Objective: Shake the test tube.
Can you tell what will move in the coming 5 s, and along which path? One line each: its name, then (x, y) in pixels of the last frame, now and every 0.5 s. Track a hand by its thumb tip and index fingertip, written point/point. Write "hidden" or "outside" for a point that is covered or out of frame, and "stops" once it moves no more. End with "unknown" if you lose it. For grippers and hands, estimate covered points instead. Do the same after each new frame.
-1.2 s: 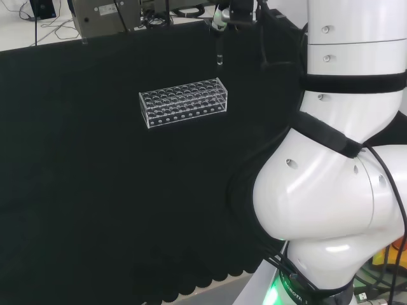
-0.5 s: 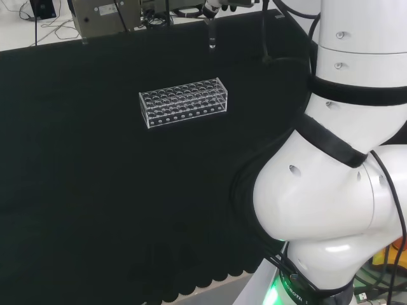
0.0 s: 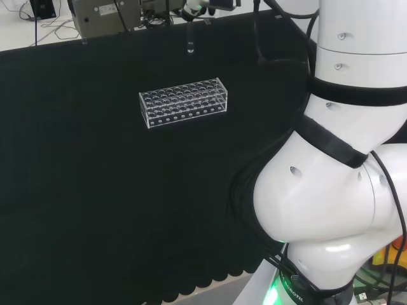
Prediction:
clear glass test tube: (190, 36) (167, 39) (179, 41) (199, 42) (211, 42) (200, 44) (164, 45) (157, 44) (170, 42) (183, 40) (191, 39)
five-fingered robot hand: (188, 19)/(193, 16) (165, 22)/(170, 19) (176, 24)/(181, 20) (195, 24)/(201, 21) (207, 25)/(213, 21) (197, 26)/(202, 23) (162, 27)/(167, 24) (154, 26)/(160, 23) (166, 25)/(172, 22) (178, 24)/(184, 20) (185, 23)/(191, 20)

